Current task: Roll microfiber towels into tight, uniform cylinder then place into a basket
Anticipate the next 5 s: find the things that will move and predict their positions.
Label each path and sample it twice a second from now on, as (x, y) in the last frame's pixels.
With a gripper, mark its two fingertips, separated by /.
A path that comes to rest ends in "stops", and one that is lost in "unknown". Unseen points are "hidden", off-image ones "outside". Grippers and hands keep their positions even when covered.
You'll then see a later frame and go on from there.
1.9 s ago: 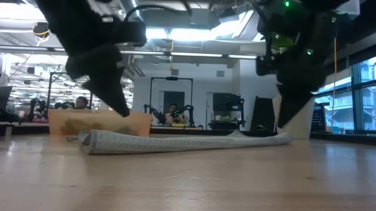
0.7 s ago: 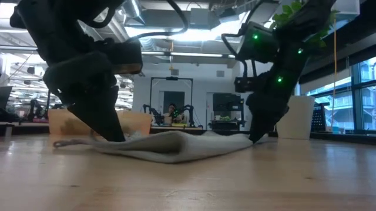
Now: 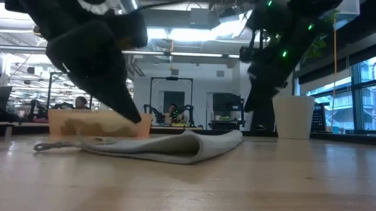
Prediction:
gray waffle-weave towel: (167, 147) (167, 147) (164, 147) (166, 147) (175, 147) (176, 147) (176, 146) (176, 146) (169, 147) (159, 145) (149, 141)
robot's left gripper: (138, 121)/(138, 121) (135, 112)/(135, 113) (109, 142)/(109, 143) (108, 146)/(107, 146) (113, 144)/(112, 144) (118, 112)/(115, 110) (117, 103)/(113, 101) (117, 103)/(113, 101) (116, 103)/(113, 101) (112, 103)/(108, 100) (112, 103)/(108, 101)
robot's right gripper: (245, 113)/(249, 111) (243, 109)/(241, 113) (231, 143)/(229, 144) (225, 142)/(225, 143) (213, 117)/(212, 119) (260, 107)/(236, 108) (258, 147)/(233, 136) (252, 142)/(230, 133) (238, 162)/(218, 148) (223, 152)/(222, 151) (220, 127)/(220, 127)

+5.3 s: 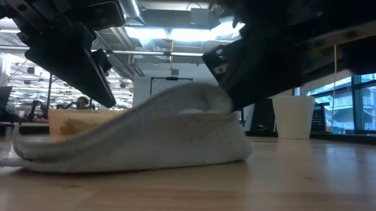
gray waffle-weave towel: (143, 138) (176, 129) (191, 125) (195, 124) (198, 123) (199, 126) (199, 137) (199, 137) (199, 138) (202, 143) (207, 149)
robot's left gripper: (111, 103)/(107, 100) (108, 102)/(104, 100) (108, 102)/(104, 100) (108, 102)/(104, 100) (120, 99)/(117, 97) (134, 90)/(134, 89) (134, 90)/(134, 89) (151, 107)/(153, 109) (155, 120)/(156, 121) (128, 126)/(126, 126) (117, 124)/(113, 125)
robot's right gripper: (217, 108)/(216, 108) (200, 96)/(200, 96) (207, 101)/(207, 100) (207, 90)/(207, 89) (207, 97)/(207, 96) (206, 97)/(207, 97) (206, 99)/(209, 93) (221, 129)/(222, 123) (234, 151)/(233, 144) (252, 163)/(243, 155) (260, 129)/(244, 122)

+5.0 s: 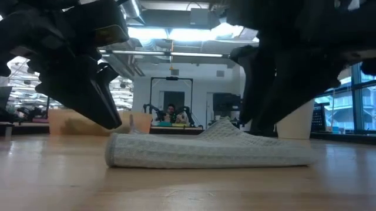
gray waffle-weave towel: (207, 149) (189, 146) (171, 144) (164, 143) (164, 143) (164, 143) (164, 143) (164, 143) (164, 144) (162, 144) (148, 145)
robot's left gripper: (117, 124)/(113, 125) (109, 124)/(104, 125) (94, 123)/(86, 124) (100, 112)/(92, 112) (123, 85)/(112, 80) (108, 109)/(97, 108) (109, 119)/(97, 119) (109, 153)/(96, 161) (100, 161)/(99, 162) (90, 163)/(90, 163) (64, 152)/(64, 152)
robot's right gripper: (260, 129)/(244, 122) (269, 162)/(251, 151) (217, 144)/(210, 135) (216, 127)/(208, 119) (217, 127)/(208, 119) (219, 128)/(210, 120) (220, 129)/(211, 120) (222, 130)/(213, 122) (244, 148)/(228, 140) (234, 154)/(224, 144) (235, 150)/(234, 150)

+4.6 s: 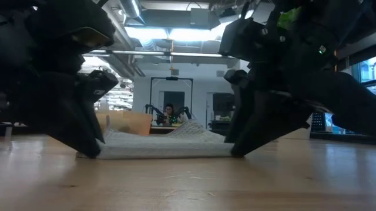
gray waffle-weave towel: (161, 144) (145, 145) (135, 132) (132, 131) (128, 130) (115, 132) (122, 136) (125, 139) stops
robot's left gripper: (88, 160)/(88, 160) (58, 153)/(58, 153) (34, 118)/(34, 118) (60, 118)/(60, 118) (53, 118)/(53, 118) (25, 118)/(25, 118) (62, 126)/(62, 126) (76, 134)/(76, 134) (85, 131)/(82, 133) (93, 127)/(89, 130) (96, 109)/(91, 111)
robot's right gripper: (233, 154)/(226, 146) (234, 144)/(234, 143) (246, 127)/(245, 127) (216, 112)/(215, 112) (213, 117)/(212, 117) (211, 111)/(211, 111) (198, 132)/(198, 132) (195, 131)/(195, 131) (193, 131)/(193, 130) (188, 110)/(188, 109) (194, 105)/(189, 102)

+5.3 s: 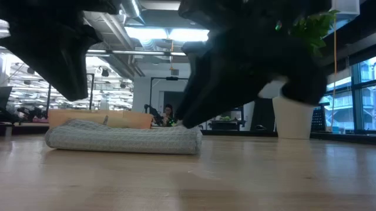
gray waffle-weave towel: (124, 138) (126, 138) (130, 137) (131, 137) (132, 138) (125, 139) (112, 127) (111, 123) (104, 121) (94, 125) (86, 126)
robot's left gripper: (85, 97)/(78, 99) (77, 95)/(69, 96) (80, 101)/(72, 102) (79, 133)/(70, 138) (75, 147)/(70, 151) (43, 152)/(43, 152) (4, 111)/(3, 111) (14, 110)/(14, 110) outside outside outside
robot's right gripper: (187, 123)/(179, 116) (194, 152)/(187, 144) (193, 150)/(191, 147) (193, 150)/(192, 149) (193, 151)/(192, 150) (195, 145)/(194, 145) (214, 111)/(213, 111) (202, 102)/(201, 103) (221, 71)/(220, 73) (187, 100)/(187, 102) (202, 84)/(202, 86)

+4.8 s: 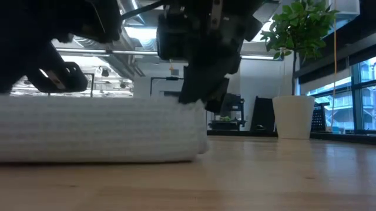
gray waffle-weave towel: (91, 129) (78, 122) (72, 117) (78, 119) (91, 123) (105, 127) (113, 132) (118, 136) (114, 137) (110, 138) (110, 140)
robot's left gripper: outside outside outside outside outside (17, 100)/(17, 100) (58, 115)/(58, 115) (67, 132)/(67, 132) (58, 150)/(58, 150) (47, 152)/(47, 152) (47, 152)/(47, 152)
robot's right gripper: (188, 107)/(188, 108) (191, 91)/(190, 93) (165, 100)/(166, 101) (201, 91)/(200, 93) (207, 84)/(207, 86) (207, 86)/(207, 89) (210, 86)/(210, 89) (203, 101)/(203, 103) (197, 109)/(197, 111) (184, 120)/(184, 121) (189, 133)/(191, 134)

